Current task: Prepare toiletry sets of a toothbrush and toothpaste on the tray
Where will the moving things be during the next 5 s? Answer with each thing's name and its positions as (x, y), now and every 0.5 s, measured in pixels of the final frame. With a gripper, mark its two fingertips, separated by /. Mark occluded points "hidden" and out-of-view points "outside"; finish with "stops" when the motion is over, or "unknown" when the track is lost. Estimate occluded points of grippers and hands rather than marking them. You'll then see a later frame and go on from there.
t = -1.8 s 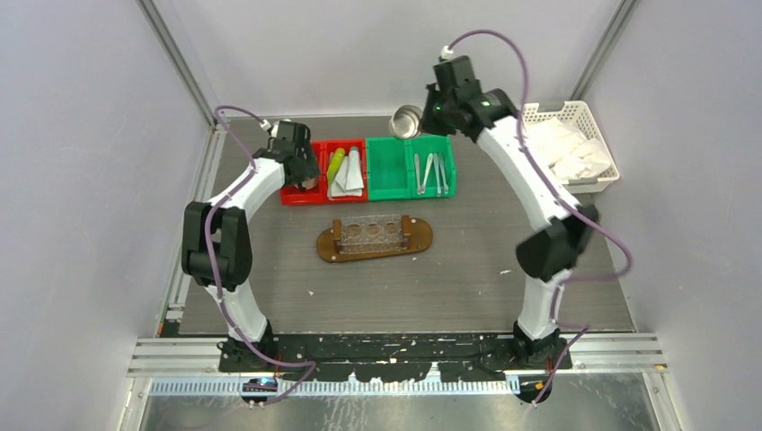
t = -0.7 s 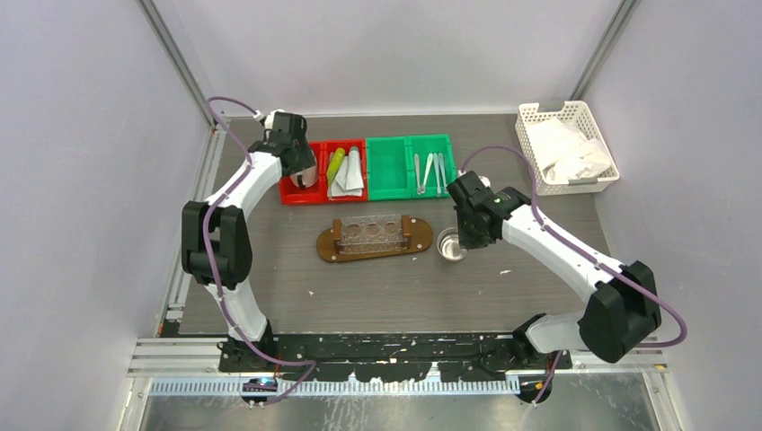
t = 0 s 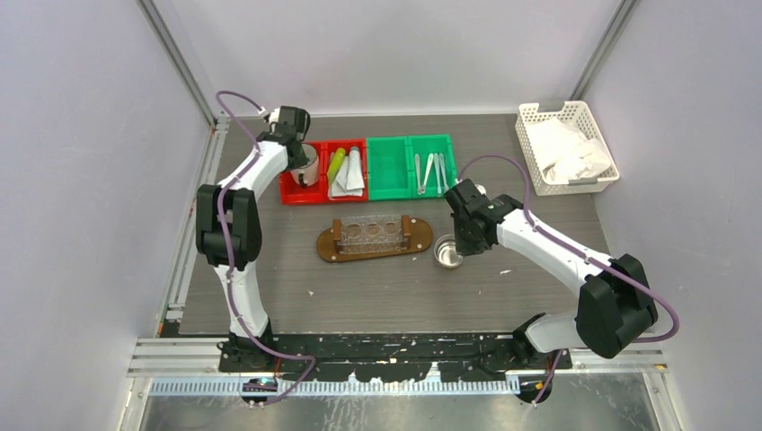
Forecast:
metal cup: (448, 251) (448, 251) (455, 237) (458, 229) stops
white mug: (305, 166) (307, 168) (306, 184) (295, 205) (288, 234) (293, 250) (295, 242) stops
robot's left gripper: (290, 167)/(296, 165) (293, 163)/(293, 163) (291, 158)/(292, 158) (272, 202)/(273, 202) (267, 245)/(268, 244) (274, 247)/(275, 247) (275, 250)/(284, 245) (257, 240)/(290, 221) (279, 203)/(309, 182) (265, 196)/(297, 177) (266, 199)/(298, 181)
robot's right gripper: (464, 253)/(465, 253) (464, 252)/(466, 252) (470, 239)/(471, 239) (473, 231)/(474, 231) (471, 230)/(473, 230) (471, 229)/(473, 229) (468, 228)/(477, 230) (466, 214)/(491, 218) (435, 163)/(452, 170) (362, 183)/(374, 193) (367, 180)/(374, 190)

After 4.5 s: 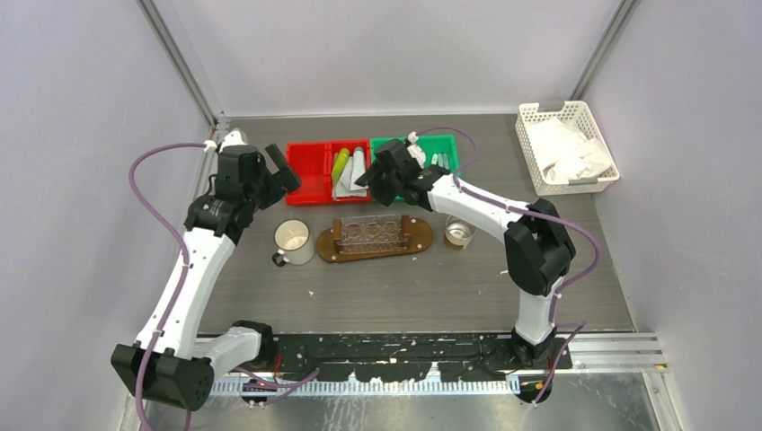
white toothpaste tube: (360, 169) (360, 169) (360, 169) (359, 168) (359, 165) (362, 164) (366, 164) (378, 167) (394, 173) (404, 195) (404, 220)
robot's left gripper: (265, 196)/(297, 177) (266, 199)/(298, 181) (265, 199)/(298, 183) (263, 203)/(296, 187) (266, 203)/(298, 188) (267, 204)/(299, 189) (267, 205)/(299, 189) (267, 205)/(299, 189) (267, 207)/(299, 190) (268, 208)/(299, 191) (273, 210)/(304, 192)
robot's right gripper: (359, 181)/(372, 192) (366, 181)/(373, 190) (358, 188)/(363, 195) (357, 183)/(362, 190) (365, 182)/(367, 185) (369, 172)/(369, 172) (370, 145)/(370, 146) (385, 164)/(385, 164) (398, 164)/(399, 164) (407, 198)/(408, 198) (411, 217)/(412, 216)

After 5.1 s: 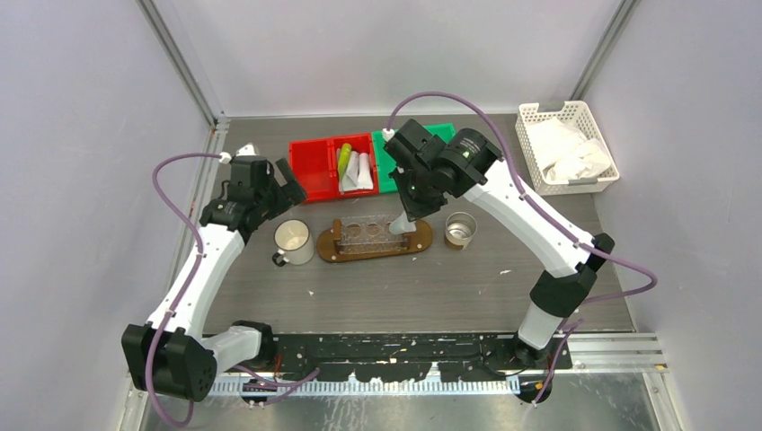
white toothpaste tube: (402, 223) (396, 224) (396, 222) (396, 221) (395, 220) (393, 217) stops
robot's left gripper: (273, 210)/(304, 193) (274, 210)/(304, 192) (274, 210)/(305, 193) (274, 211)/(305, 194) (275, 212)/(305, 195) (275, 214)/(305, 197) (275, 216)/(306, 199) (275, 215)/(307, 199) (276, 215)/(307, 200) (276, 215)/(307, 200) (287, 195)/(316, 181)
robot's right gripper: (410, 218)/(411, 218) (401, 220)/(402, 220) (397, 216)/(398, 215) (399, 215)/(400, 215) (403, 212)/(404, 212) (396, 207)/(396, 207) (394, 207)/(394, 207) (390, 205)/(391, 205) (386, 202)/(393, 200) (380, 196)/(394, 192) (408, 160)/(423, 158)

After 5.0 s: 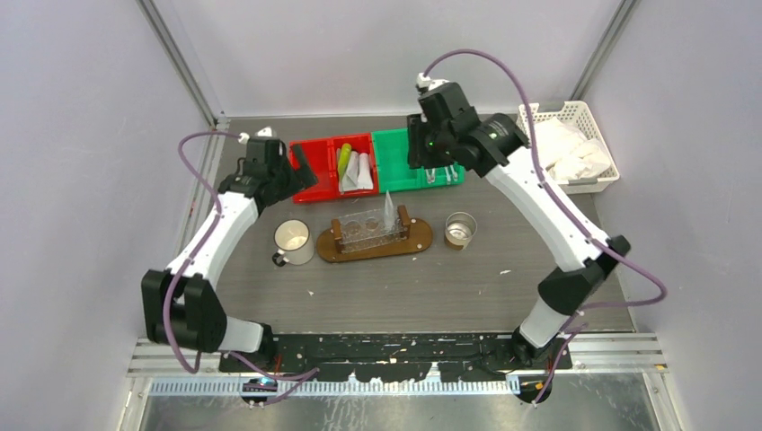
lime green toothpaste tube: (344, 161) (344, 161) (344, 161) (344, 161) (344, 161) (343, 158) (339, 142) (339, 161) (335, 193) (343, 205) (350, 212)
robot's left gripper: (287, 194)/(316, 180) (322, 186)/(348, 178) (324, 169)/(338, 166) (332, 171)/(343, 169) (338, 171)/(343, 171) (339, 169)/(339, 169) (332, 99)/(333, 99) (332, 154)/(333, 154) (325, 183)/(325, 182) (339, 193)/(340, 193) (347, 198)/(348, 198)
robot's right gripper: (408, 160)/(424, 158) (424, 188)/(439, 186) (434, 193)/(443, 193) (435, 195)/(444, 195) (437, 197)/(445, 197) (434, 198)/(443, 197) (432, 199)/(441, 199) (435, 206)/(443, 205) (436, 226)/(444, 226) (436, 231)/(444, 230) (435, 233)/(443, 232)

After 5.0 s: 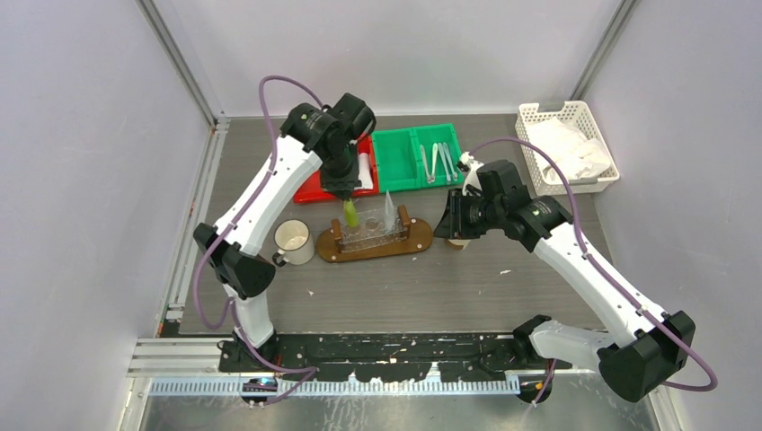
lime green toothpaste tube: (350, 212) (350, 227) stops
robot's left gripper: (347, 198)/(348, 198) (345, 214)/(346, 214) (341, 217)/(353, 217) (332, 191)/(357, 191) (357, 176)/(365, 175) (352, 176)/(360, 173) (349, 172)/(357, 169) (347, 175)/(356, 171) (346, 180)/(362, 174) (348, 177)/(355, 174) (353, 173)/(353, 173)

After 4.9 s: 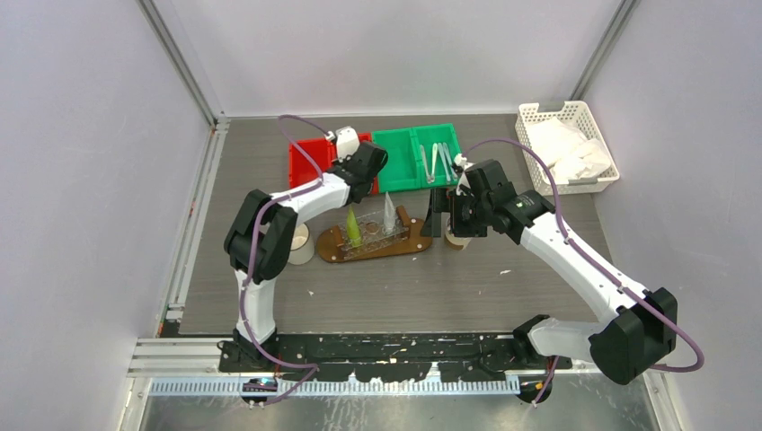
white toothpaste tube with dark cap: hidden hidden hidden (359, 155) (360, 170) (357, 155) (360, 164) (363, 163) (362, 161) (360, 174) (371, 187)
robot's left gripper: (352, 175)/(353, 175) (353, 138)/(353, 138) (349, 136)/(349, 136) (338, 147)/(339, 146) (343, 170)/(343, 170) (348, 146)/(349, 146) (346, 160)/(346, 160) (352, 161)/(353, 160) (354, 155)/(355, 155) (355, 169)/(356, 169) (365, 181)/(366, 180)
robot's right gripper: (423, 232)/(454, 233) (423, 233)/(453, 233) (423, 226)/(454, 227) (413, 128)/(439, 139) (393, 99)/(410, 113) (392, 136)/(413, 147) (398, 134)/(422, 144) (376, 158)/(400, 165) (385, 165)/(411, 169) (408, 157)/(436, 164) (409, 170)/(438, 177)

